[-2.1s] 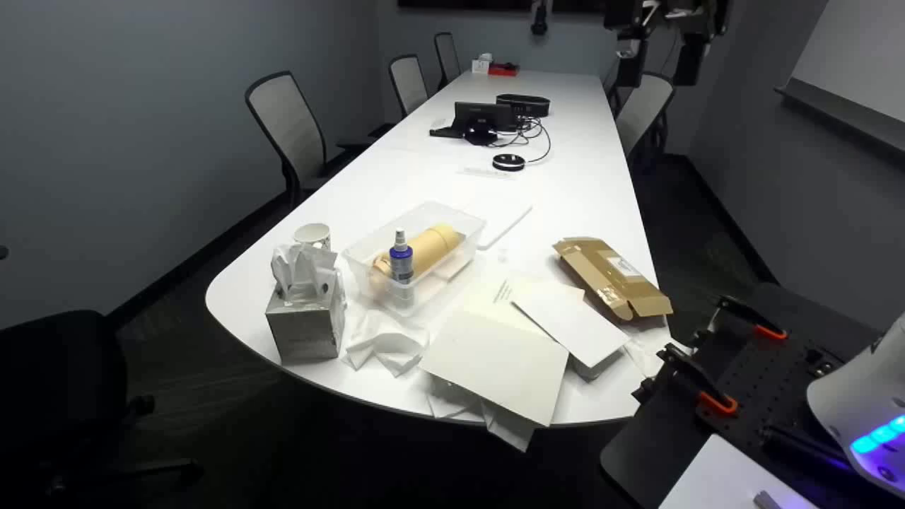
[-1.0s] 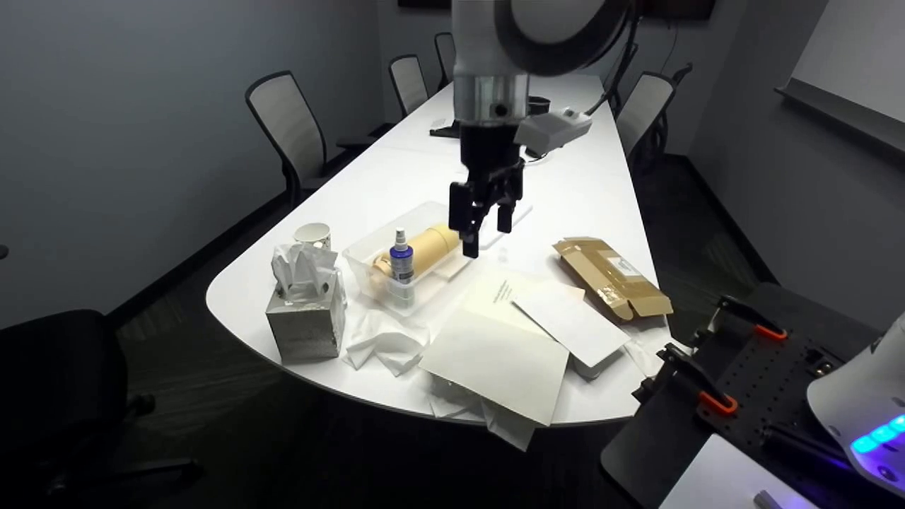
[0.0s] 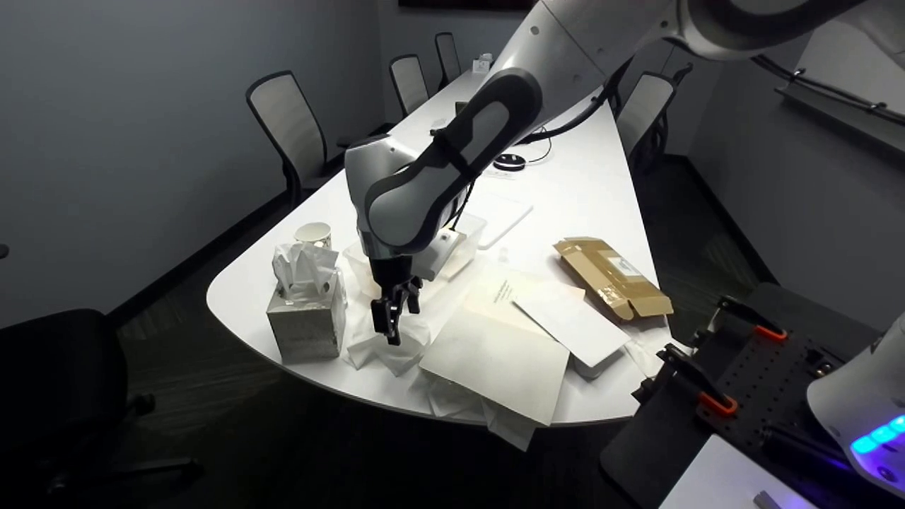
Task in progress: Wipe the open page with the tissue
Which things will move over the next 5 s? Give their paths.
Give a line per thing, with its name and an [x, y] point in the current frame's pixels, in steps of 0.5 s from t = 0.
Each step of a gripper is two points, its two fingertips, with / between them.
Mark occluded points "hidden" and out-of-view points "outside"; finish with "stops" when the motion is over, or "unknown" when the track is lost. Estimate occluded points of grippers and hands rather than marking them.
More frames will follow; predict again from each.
crumpled white tissue: [386, 345] [386, 345] [386, 346] [385, 347] [383, 350] [379, 352] [375, 346] [399, 288] [416, 244] [453, 223] [492, 209]
gripper: [413, 313]/[395, 342] [395, 302]/[380, 330] [389, 333]/[375, 365] [396, 351]/[383, 385] [390, 356]/[383, 375] [386, 367]/[386, 368] [381, 348]/[381, 348] [401, 290]/[400, 291] [420, 249]/[419, 250] [447, 214]/[447, 214] [500, 205]/[499, 205]

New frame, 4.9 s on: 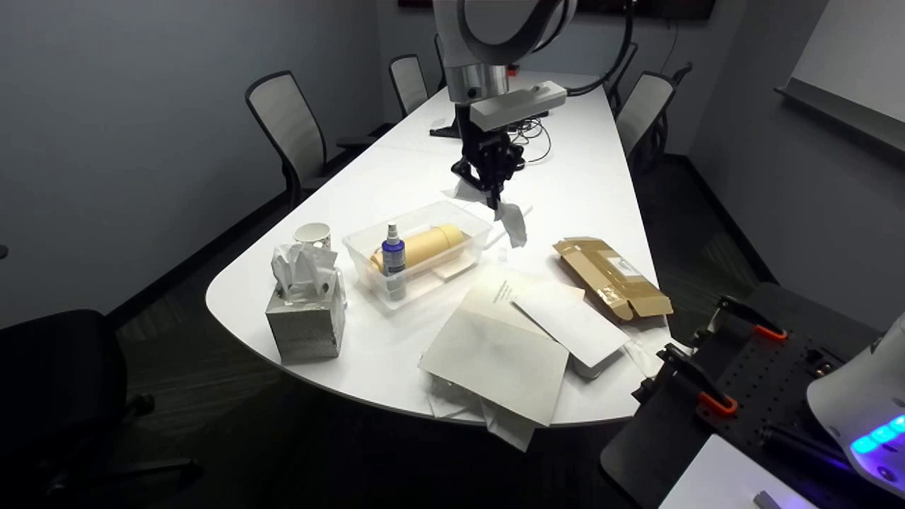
crumpled white tissue: [489, 208] [501, 213] [511, 242] [507, 279] [505, 303] [515, 314] [527, 314] [528, 309] [518, 303] [507, 304] [496, 308]
gripper: [492, 207]/[492, 207] [505, 209]/[504, 209] [513, 239]/[512, 239] [506, 269]/[505, 269] [505, 299]/[504, 299] [510, 312]/[510, 312] [532, 314]/[532, 314] [531, 310]/[531, 310] [521, 302]/[521, 302] [507, 299]/[507, 299] [489, 305]/[488, 305]

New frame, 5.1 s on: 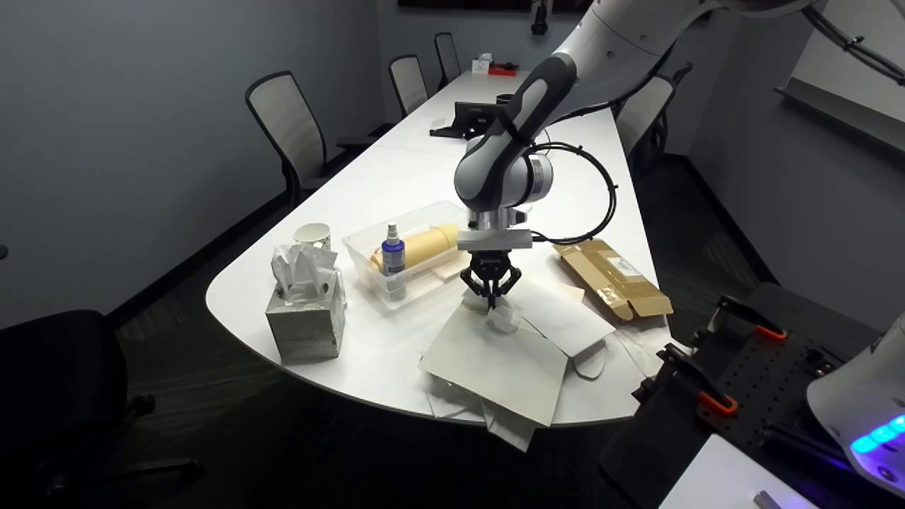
crumpled white tissue: [493, 310] [521, 317] [543, 315] [548, 304] [540, 294] [519, 298] [512, 301] [519, 297] [513, 286] [495, 288] [473, 292]
white rectangular card: [559, 312] [567, 312] [579, 312] [586, 308] stops
gripper: [493, 312]/[492, 312] [523, 322]/[523, 322] [549, 317]/[549, 317] [553, 302]/[552, 302] [534, 292]/[534, 292] [503, 291]/[503, 291] [503, 303]/[503, 303] [519, 296]/[518, 296] [508, 274]/[507, 274] [486, 279]/[486, 278] [466, 285]/[466, 285]

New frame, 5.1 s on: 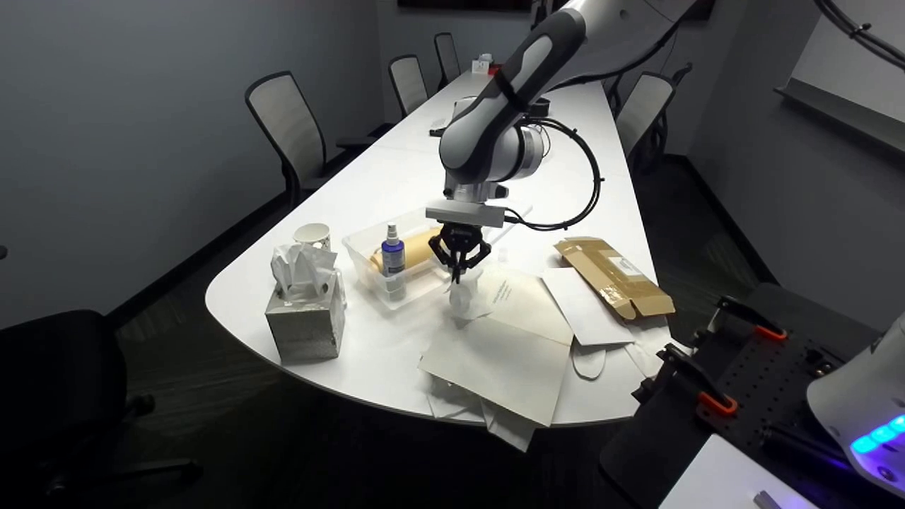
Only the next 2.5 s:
crumpled white tissue: [467, 293] [405, 289] [389, 322] [386, 340] [380, 351] [380, 351]
gripper: [457, 283]/[457, 283] [403, 281]/[403, 281] [387, 320]/[387, 320] [390, 328]/[382, 331] [396, 303]/[366, 313] [425, 248]/[387, 259]

